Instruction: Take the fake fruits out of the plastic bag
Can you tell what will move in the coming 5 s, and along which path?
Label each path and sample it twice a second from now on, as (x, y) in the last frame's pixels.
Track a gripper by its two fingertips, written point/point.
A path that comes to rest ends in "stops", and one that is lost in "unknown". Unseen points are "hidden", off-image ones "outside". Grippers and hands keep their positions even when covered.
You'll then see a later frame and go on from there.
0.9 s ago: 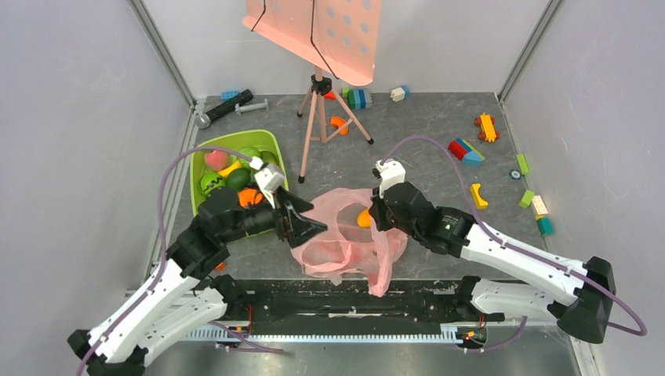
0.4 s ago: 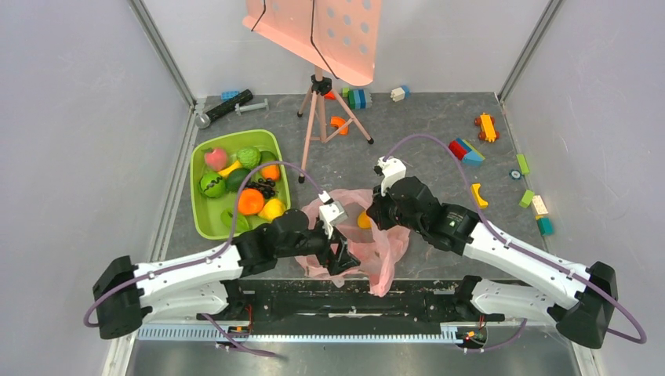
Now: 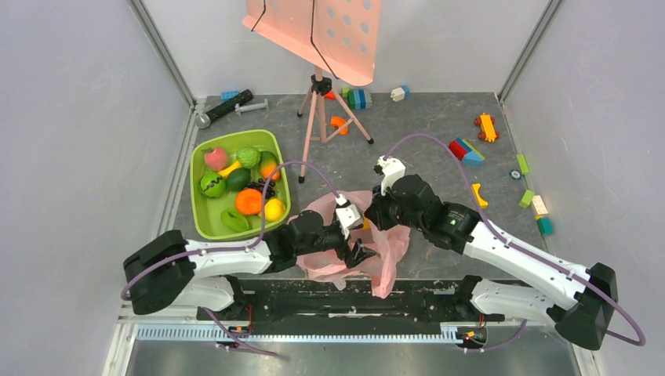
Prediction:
yellow-orange fake mango: (367, 219) (367, 219) (368, 222) hidden (392, 217) (396, 226) hidden (390, 232) (379, 233) (359, 220) (304, 180)
robot's left gripper: (364, 226)/(376, 251) (363, 213)/(375, 240) (362, 207)/(375, 233) (369, 208)/(379, 235) (372, 209)/(382, 236) (376, 211)/(384, 233) (376, 216)/(380, 230) (372, 219)/(377, 233) (364, 223)/(368, 238) (349, 222)/(352, 238) (285, 173)/(297, 186)
robot's right gripper: (366, 212)/(366, 212) (367, 212)/(367, 212) (370, 212)/(388, 207) (406, 183)/(423, 186) (402, 208)/(416, 210) (395, 213)/(403, 214) (400, 205)/(422, 206) (401, 232)/(412, 233) (409, 225)/(410, 225) stops

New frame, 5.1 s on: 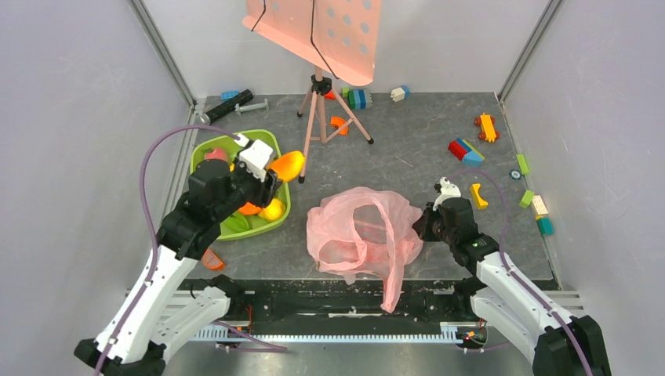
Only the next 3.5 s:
yellow-orange fake mango: (286, 167) (222, 162) stops
pink plastic bag: (366, 236) (362, 237) (362, 238) (360, 232) (383, 200) (384, 180) (386, 168) (387, 170)
robot's left gripper: (268, 170)/(282, 180) (209, 175)/(224, 172) (209, 171)/(235, 161) (208, 156)/(234, 146) (214, 164)/(238, 153) (220, 169)/(246, 160) (228, 187)/(253, 178) (229, 194)/(255, 186)
robot's right gripper: (413, 225)/(414, 225) (410, 226)/(411, 226) (410, 226)/(410, 226) (401, 208)/(401, 208) (420, 159)/(420, 159) (430, 157)/(464, 156) (435, 175)/(469, 174) (430, 199)/(462, 197)

